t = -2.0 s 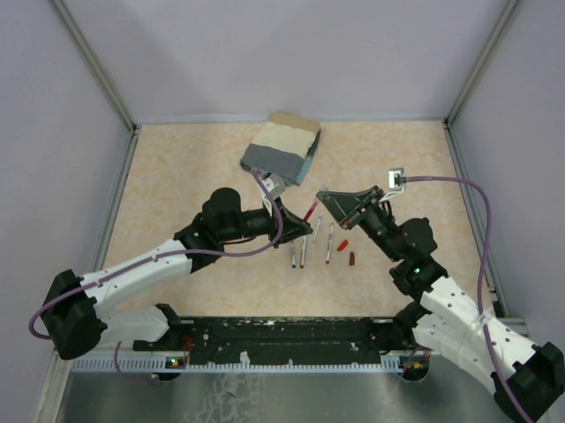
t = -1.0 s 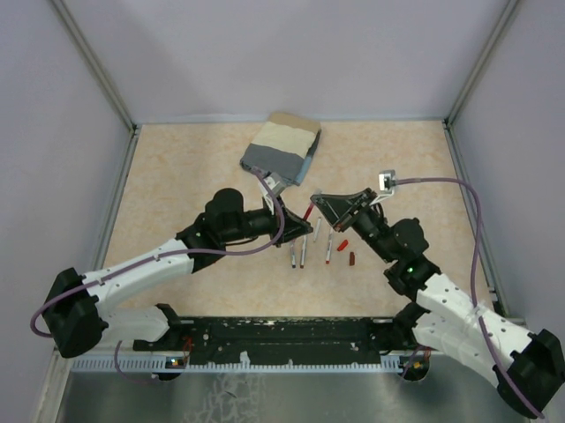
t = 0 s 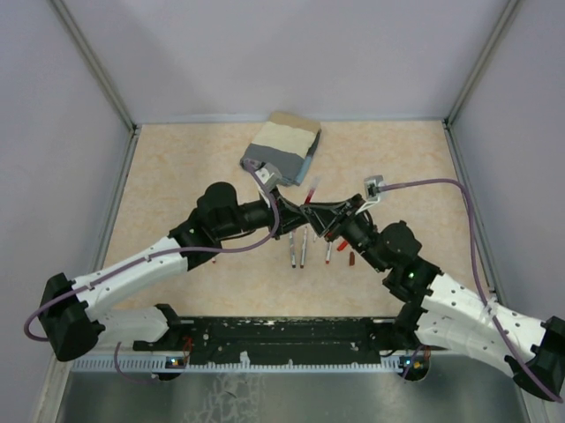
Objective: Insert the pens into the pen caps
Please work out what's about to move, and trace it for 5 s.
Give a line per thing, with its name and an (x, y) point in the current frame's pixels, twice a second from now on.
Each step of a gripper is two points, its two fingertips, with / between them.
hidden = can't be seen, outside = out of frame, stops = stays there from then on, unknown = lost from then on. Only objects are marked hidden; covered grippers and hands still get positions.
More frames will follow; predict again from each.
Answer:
red pen: (305, 208) (303, 203) (301, 198) (302, 200) (302, 206) (303, 219) (299, 221) (302, 189) (291, 193) (268, 209) (253, 219)
clear pen cap: (315, 183) (313, 178) (311, 172) (312, 174) (313, 180) (314, 192) (309, 196) (311, 162) (299, 169) (284, 181) hidden
robot's left gripper: (312, 215)/(312, 215) (312, 208)/(312, 208) (311, 204)/(311, 204) (313, 209)/(313, 209) (313, 210)/(313, 210) (312, 221)/(312, 221) (306, 227)/(306, 227) (313, 194)/(313, 194) (299, 198)/(299, 198) (268, 214)/(268, 214) (254, 224)/(254, 224)
robot's right gripper: (300, 207)/(304, 205) (311, 213)/(320, 210) (327, 168)/(340, 165) (304, 167)/(314, 164) (307, 171)/(308, 171) (308, 188)/(309, 187) (304, 193)/(305, 193) (308, 179)/(314, 177) (321, 203)/(332, 202) (315, 224)/(329, 224) (315, 231)/(332, 232)

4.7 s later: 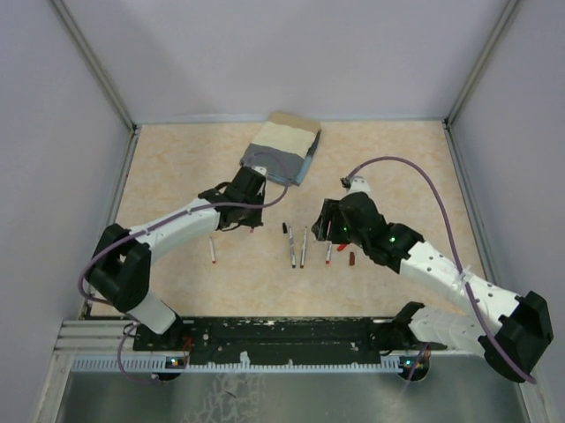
red pen: (254, 218) (251, 221) (249, 224) stops
white pen with red end: (329, 243) (329, 243) (329, 243) (329, 243) (329, 243) (329, 243) (329, 243) (329, 243) (331, 243) (324, 234) (313, 222)
robot's left gripper: (259, 220)/(259, 220) (251, 227)/(251, 227) (249, 228)/(250, 228) (246, 229)/(249, 229) (244, 213)/(250, 214) (248, 190)/(255, 192) (253, 187)/(259, 189) (257, 189)/(263, 191) (257, 189)/(263, 192) (263, 196)/(275, 201) (290, 215)/(302, 220)
robot's right gripper: (314, 227)/(330, 228) (315, 231)/(332, 232) (315, 232)/(332, 233) (315, 232)/(333, 233) (317, 231)/(337, 230) (326, 236)/(342, 236) (326, 231)/(336, 231) (328, 238)/(335, 238) (331, 237)/(333, 237) (328, 226)/(329, 226) (315, 213)/(316, 214)

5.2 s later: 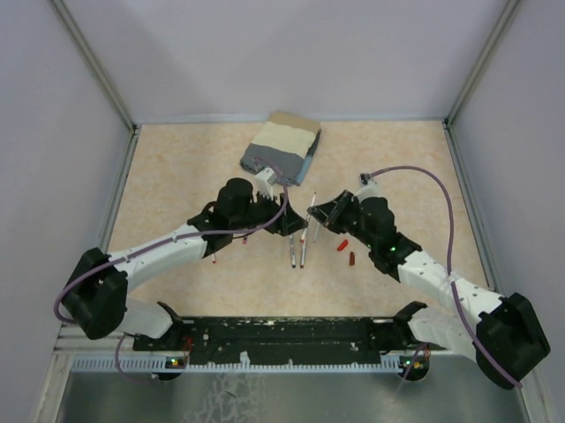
white pen with red end: (308, 217) (301, 211) (294, 206) (288, 200) (283, 191) (278, 183) stops
robot's left gripper: (295, 218)/(308, 223) (306, 220)/(310, 222) (306, 216)/(307, 217) (291, 203)/(293, 203) (285, 186)/(287, 187) (286, 187)/(287, 188) stops
robot's right gripper: (311, 209)/(311, 209) (303, 206)/(304, 207) (307, 209)/(312, 211) (327, 217)/(337, 219) (340, 222)/(351, 225) (340, 229)/(352, 232) (337, 238)/(349, 241) (338, 241)/(347, 244) (342, 242)/(345, 243) (340, 237)/(343, 238) (333, 227)/(336, 227)

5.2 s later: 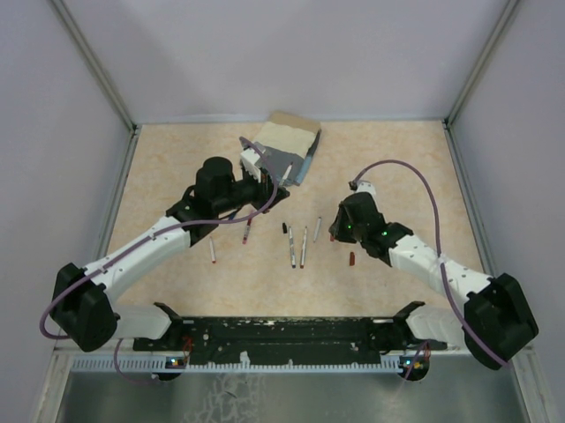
white pen with red end: (280, 186) (276, 188) (272, 191) (270, 188) (270, 182) (266, 185) (265, 184) (264, 183) (267, 179) (269, 174) (266, 181)
bright red pen cap: (333, 235) (335, 243) (336, 249) stops
robot's left gripper: (288, 191)/(289, 192) (287, 191)/(288, 192) (282, 195)/(284, 196) (279, 189)/(280, 189) (284, 181)/(285, 181) (278, 184)/(279, 183) (278, 183)/(278, 183) (277, 183)/(278, 183) (277, 183)/(278, 183) (280, 180)/(280, 179) (277, 188)/(278, 188)
robot's right gripper: (332, 229)/(335, 229) (335, 246)/(338, 246) (331, 237)/(341, 239) (324, 180)/(338, 188) (298, 170)/(312, 171) (296, 161)/(309, 158) (296, 160)/(308, 158) (299, 158)/(310, 156) (301, 158)/(311, 155) (310, 169)/(318, 165) (325, 164)/(348, 173)

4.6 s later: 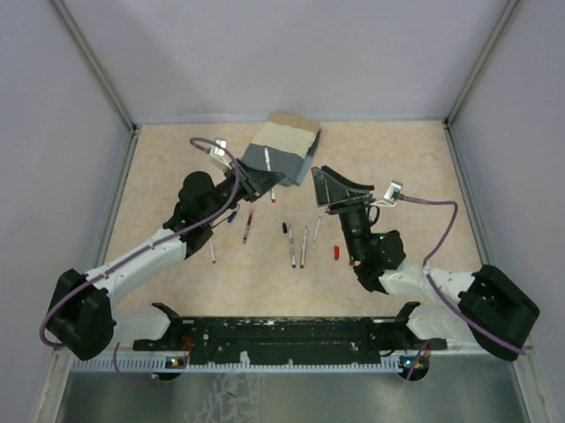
white pen with red end: (269, 174) (265, 182) (260, 191) (259, 195) (259, 197) (259, 198) (262, 201) (266, 205) stops
bright red pen cap: (336, 253) (336, 253) (336, 253) (336, 253) (335, 253) (334, 254) (329, 245) (327, 239) (331, 243) (334, 251) (337, 259)
robot's left gripper: (282, 174)/(283, 174) (276, 191)/(277, 191) (267, 195)/(268, 195) (266, 198)/(268, 198) (266, 199)/(268, 199) (268, 200)/(269, 201) (270, 204)/(271, 205) (274, 209)/(275, 209) stops
robot's right gripper: (315, 167)/(324, 165) (324, 176)/(350, 185) (318, 220)/(343, 223) (321, 236)/(337, 237) (328, 248)/(342, 248) (333, 251)/(336, 251) (332, 242)/(333, 242) (324, 233)/(325, 234) (337, 245)/(337, 245) (335, 255)/(340, 255) (333, 258)/(340, 258)

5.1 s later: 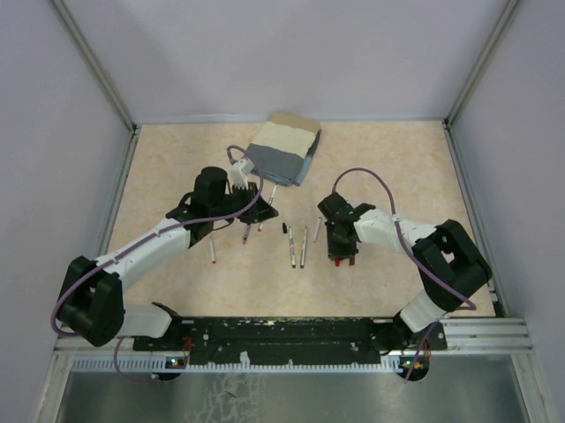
white pen with red end: (267, 207) (266, 208) (264, 209) (264, 211) (275, 216) (286, 223) (294, 232) (296, 232) (297, 230) stops
bright red pen cap: (337, 260) (334, 248) (331, 236) (327, 223) (322, 211) (324, 200) (326, 192) (324, 191) (321, 194) (317, 198) (312, 203)
robot's left gripper: (275, 212)/(277, 212) (276, 213)/(277, 213) (275, 214)/(277, 214) (267, 213)/(269, 213) (284, 224)/(285, 224) (296, 229)/(297, 230) (304, 238)/(305, 240) (306, 240)/(307, 242) (306, 237)/(307, 238) stops
robot's right gripper: (333, 259)/(340, 258) (337, 259)/(338, 259) (337, 254)/(337, 254) (328, 220)/(328, 220) (324, 211)/(325, 212) (325, 198)/(326, 198) (328, 188)/(328, 188) (326, 189)/(326, 189) (322, 192)/(322, 193) (319, 197)/(319, 197) (314, 200)/(314, 200)

